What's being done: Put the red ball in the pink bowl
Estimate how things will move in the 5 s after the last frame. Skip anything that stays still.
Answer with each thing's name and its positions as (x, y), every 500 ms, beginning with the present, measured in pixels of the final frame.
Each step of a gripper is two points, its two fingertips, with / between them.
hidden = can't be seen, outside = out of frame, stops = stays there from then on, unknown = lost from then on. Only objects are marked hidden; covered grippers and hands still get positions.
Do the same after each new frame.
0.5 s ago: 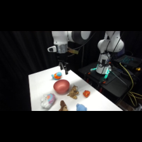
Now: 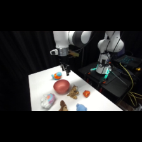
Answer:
red ball: (87, 94) (87, 94) (87, 94) (87, 94) (87, 94) (86, 94) (83, 91) (77, 85) (71, 83) (67, 84) (65, 86)
robot gripper: (63, 71)/(68, 76) (70, 75)/(76, 80) (77, 79)/(83, 84) (81, 84)/(88, 90) (83, 89)/(90, 94) (83, 92)/(88, 96) (81, 90)/(84, 93) (76, 85)/(79, 87) (70, 83)/(72, 85) (66, 82)/(68, 84) (65, 80)/(67, 84)

